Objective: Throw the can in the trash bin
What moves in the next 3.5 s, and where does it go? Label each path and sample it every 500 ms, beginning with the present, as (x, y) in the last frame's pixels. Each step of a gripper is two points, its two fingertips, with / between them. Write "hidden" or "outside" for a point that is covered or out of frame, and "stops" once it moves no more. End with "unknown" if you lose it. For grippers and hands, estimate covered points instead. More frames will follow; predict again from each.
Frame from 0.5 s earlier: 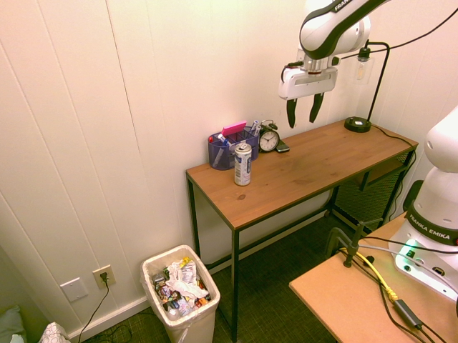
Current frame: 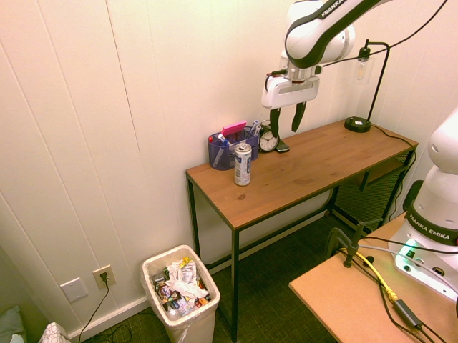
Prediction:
white and blue drink can: (243, 165) (243, 165) (242, 165) (238, 166) (235, 167) (213, 182) (192, 196) (177, 206)
robot gripper: (276, 137)/(294, 131) (254, 148)/(272, 142) (234, 158)/(253, 151) (232, 159)/(248, 153) (230, 161)/(244, 154) (208, 176)/(222, 169) (186, 192)/(201, 184) (171, 202)/(186, 194)

